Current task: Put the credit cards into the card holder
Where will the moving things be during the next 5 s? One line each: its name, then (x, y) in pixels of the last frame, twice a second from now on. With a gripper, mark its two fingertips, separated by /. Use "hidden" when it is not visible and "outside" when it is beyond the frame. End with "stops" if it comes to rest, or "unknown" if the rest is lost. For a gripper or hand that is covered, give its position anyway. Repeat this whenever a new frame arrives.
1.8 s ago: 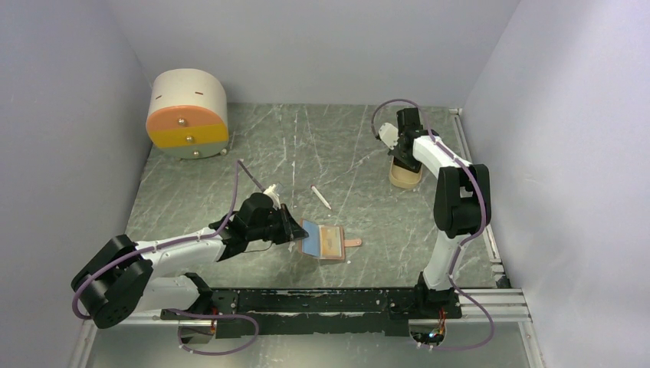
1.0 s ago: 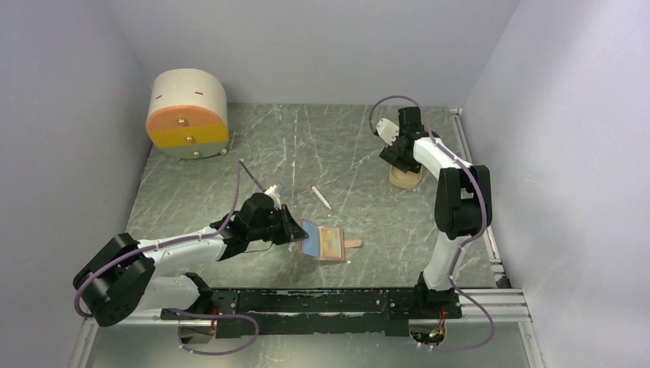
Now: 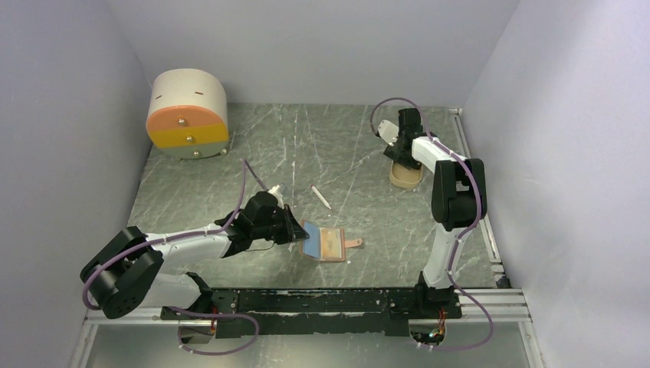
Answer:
tan card holder with blue sleeves: (326, 243) (326, 243) (327, 244) (327, 243) (326, 242) (317, 237) (311, 236) (308, 241) stops
black credit card: hidden hidden hidden hidden hidden hidden (329, 195) (315, 223) (313, 231) stops
robot's left gripper: (308, 235)/(308, 235) (308, 235)/(308, 235) (308, 236)/(309, 236) (309, 236)/(310, 236) (308, 233)/(308, 233) (296, 223)/(296, 222) (292, 233)/(292, 232) (287, 239)/(290, 238) stops
robot's right gripper: (410, 162)/(420, 145) (412, 159)/(417, 150) (413, 155)/(417, 150) (409, 157)/(409, 157) (402, 158)/(402, 158) (364, 153)/(364, 153) (331, 207)/(331, 207) (315, 226)/(316, 226) (314, 234)/(314, 234) stops

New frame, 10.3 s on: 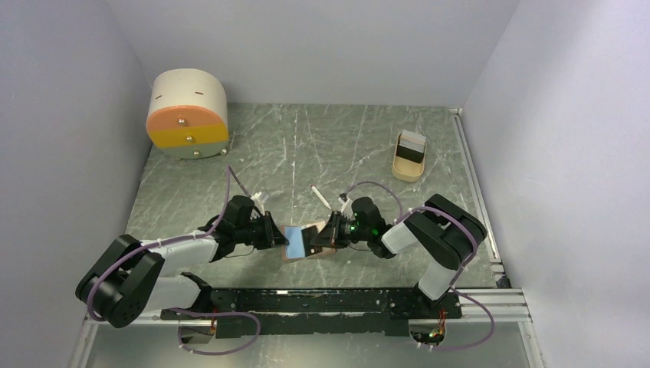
robot's left gripper: (287, 242)/(288, 242) (288, 242)/(288, 242) (288, 243)/(288, 242) (290, 244)/(290, 244) (290, 245)/(290, 245) (290, 245)/(290, 245) (291, 245)/(291, 245) (291, 246)/(291, 245) (291, 247)/(292, 246) (295, 249)/(296, 249) (298, 250)/(298, 250)

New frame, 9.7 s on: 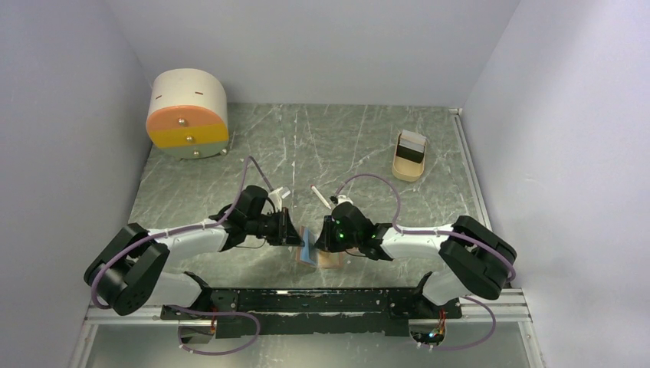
beige oval tray of cards: (410, 156) (410, 156) (410, 156) (410, 156) (410, 156) (409, 156) (408, 157) (408, 158) (408, 165) (403, 177) (398, 182)
robot's left gripper: (303, 244)/(304, 244) (302, 240)/(304, 240) (305, 242)/(307, 242) (300, 238)/(300, 238) (289, 229)/(290, 229) (292, 235)/(293, 235) (298, 242)/(299, 242) stops
robot's right gripper: (316, 245)/(318, 245) (315, 247)/(317, 247) (313, 244)/(318, 244) (315, 216)/(337, 216) (374, 162)/(401, 169) (389, 156)/(414, 161) (384, 161)/(407, 164) (385, 171)/(405, 174) (381, 175)/(401, 179) (365, 186)/(384, 190) (354, 189)/(374, 192)

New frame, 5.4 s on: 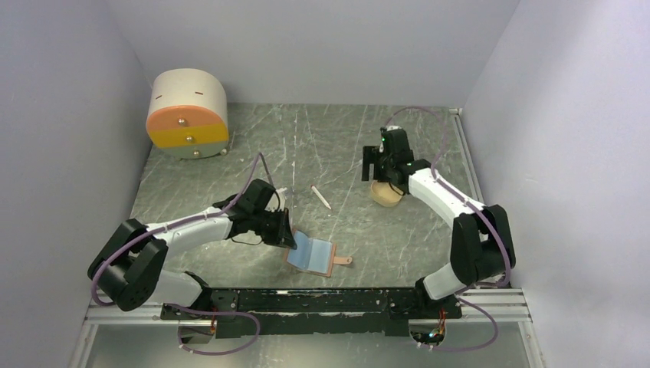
robot's right gripper: (364, 174)/(388, 174) (389, 161)/(416, 153) (392, 178)/(415, 163) (394, 181)/(415, 164) (398, 179)/(416, 163) (397, 175)/(411, 163) (397, 171)/(405, 164) (396, 170)/(401, 166) (393, 173)/(394, 173) (382, 175)/(382, 175) (366, 175)/(366, 175)

